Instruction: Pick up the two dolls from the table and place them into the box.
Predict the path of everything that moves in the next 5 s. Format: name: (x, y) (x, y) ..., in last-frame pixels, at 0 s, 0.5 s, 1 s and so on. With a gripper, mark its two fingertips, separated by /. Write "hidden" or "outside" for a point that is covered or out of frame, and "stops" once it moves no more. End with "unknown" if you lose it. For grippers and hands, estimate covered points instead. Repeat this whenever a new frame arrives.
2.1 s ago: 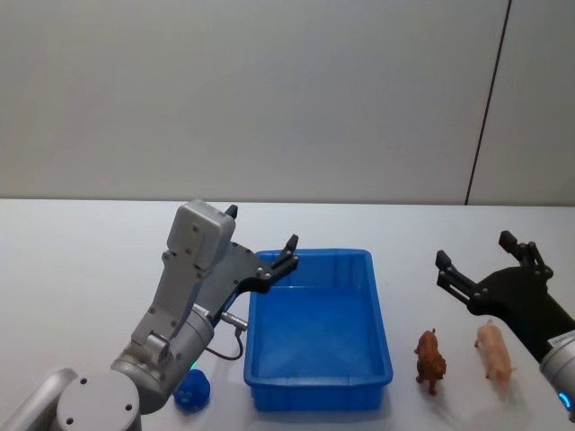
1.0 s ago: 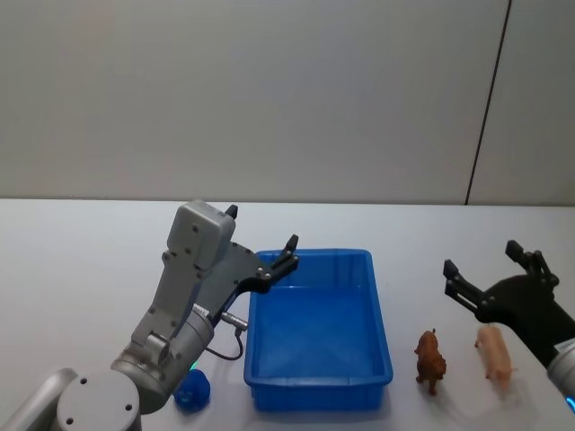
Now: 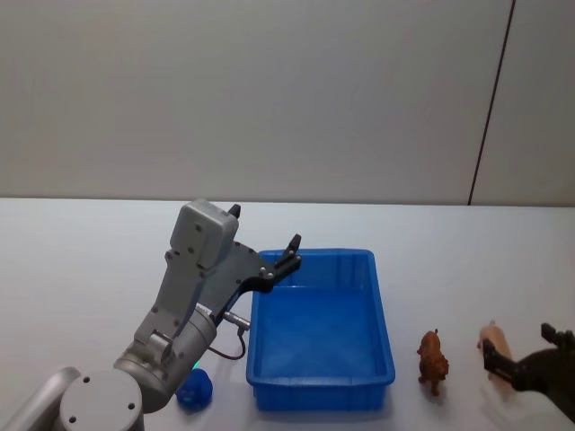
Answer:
pink toy pig: (495, 354) (495, 354) (495, 352) (493, 335) (469, 298) (413, 288) (345, 323) (314, 336) (309, 335) stops
right gripper: (486, 340)/(544, 325) (479, 359)/(533, 346) (481, 363)/(519, 355) (483, 346)/(511, 341) (459, 310)/(486, 303) (406, 291)/(434, 278) (344, 300)/(375, 279) (329, 306)/(368, 280) (346, 309)/(396, 280) (382, 332)/(435, 305) (404, 351)/(457, 327)

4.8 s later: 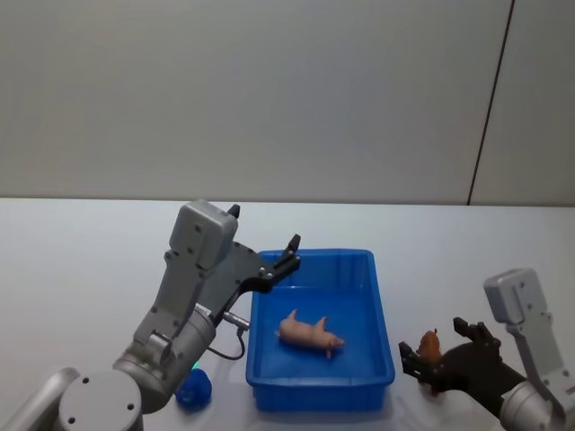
pink toy pig: (309, 335) (309, 335) (309, 335) (309, 335) (309, 335) (309, 335) (306, 332) (296, 311) stops
brown toy lion: (430, 361) (430, 361) (430, 361) (434, 354) (428, 315) (390, 275) (333, 341) (323, 347) stops
left gripper: (236, 207)/(297, 236) (234, 207)/(296, 236) (234, 207)/(296, 236) (234, 207)/(296, 236) (234, 207)/(296, 236) (234, 207)/(296, 236) (237, 207)/(298, 236) (237, 207)/(298, 236) (235, 207)/(296, 236) (220, 215)/(282, 245) (179, 257)/(243, 284)
right gripper: (402, 344)/(456, 320) (405, 361)/(458, 338) (410, 363)/(452, 346) (419, 357)/(449, 345) (414, 322)/(443, 310) (378, 287)/(405, 270) (323, 292)/(356, 269) (324, 295)/(376, 261) (376, 292)/(429, 262) (408, 291)/(461, 264) (418, 293)/(472, 265)

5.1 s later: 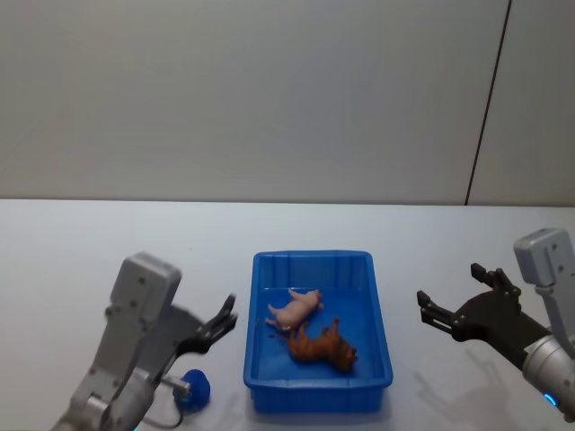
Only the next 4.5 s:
round blue toy: (192, 390) (192, 390) (192, 390) (192, 390) (193, 390) (198, 388) (206, 366) (234, 316) (278, 306) (287, 357)
left gripper: (169, 268)/(233, 295) (141, 324)/(205, 352) (160, 344)/(213, 370) (179, 356)/(227, 384) (187, 363)/(229, 389) (196, 365)/(225, 383) (206, 345)/(230, 361) (237, 295)/(260, 314) (279, 267)/(309, 298) (289, 251)/(332, 298)

